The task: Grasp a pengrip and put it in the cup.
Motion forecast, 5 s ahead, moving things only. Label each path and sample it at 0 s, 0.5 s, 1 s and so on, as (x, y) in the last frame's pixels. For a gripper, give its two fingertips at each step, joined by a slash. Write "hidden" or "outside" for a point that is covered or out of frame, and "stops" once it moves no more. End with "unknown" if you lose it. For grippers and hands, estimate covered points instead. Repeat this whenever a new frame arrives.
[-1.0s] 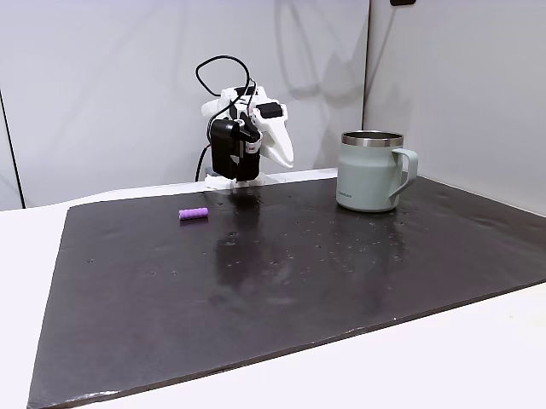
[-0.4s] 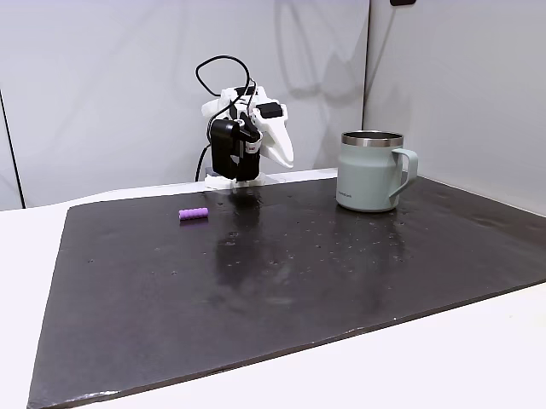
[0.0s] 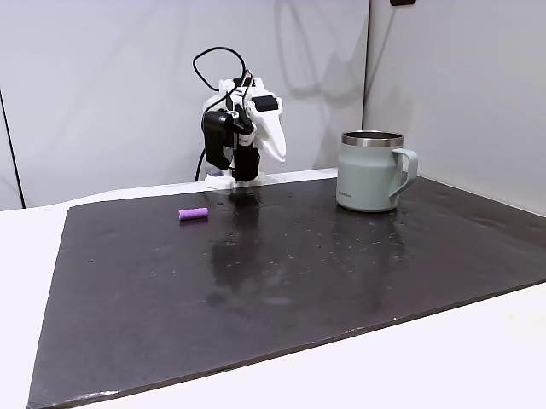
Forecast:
purple pen grip: (194, 214) (194, 214) (194, 214) (194, 214) (194, 214) (194, 214) (194, 214) (194, 211) (198, 171) (208, 122) (261, 96)
white robot gripper: (283, 157)/(282, 161) (255, 113)/(254, 117) (216, 104)/(216, 109) (195, 126)/(194, 129) (189, 154)/(189, 152) (192, 190)/(192, 183) (193, 214)/(192, 204) (191, 217)/(190, 211) (194, 174)/(194, 171) (204, 122)/(205, 122) (258, 96)/(256, 96)

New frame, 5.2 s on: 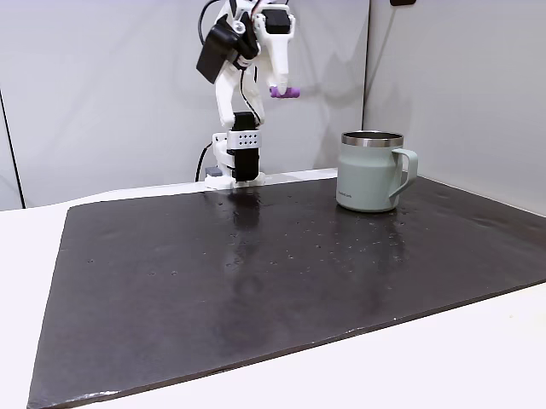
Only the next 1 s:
purple pen grip: (285, 92) (348, 97) (372, 99)
white robot gripper: (282, 93)/(280, 92) (349, 97)/(341, 97) (374, 100)/(364, 99)

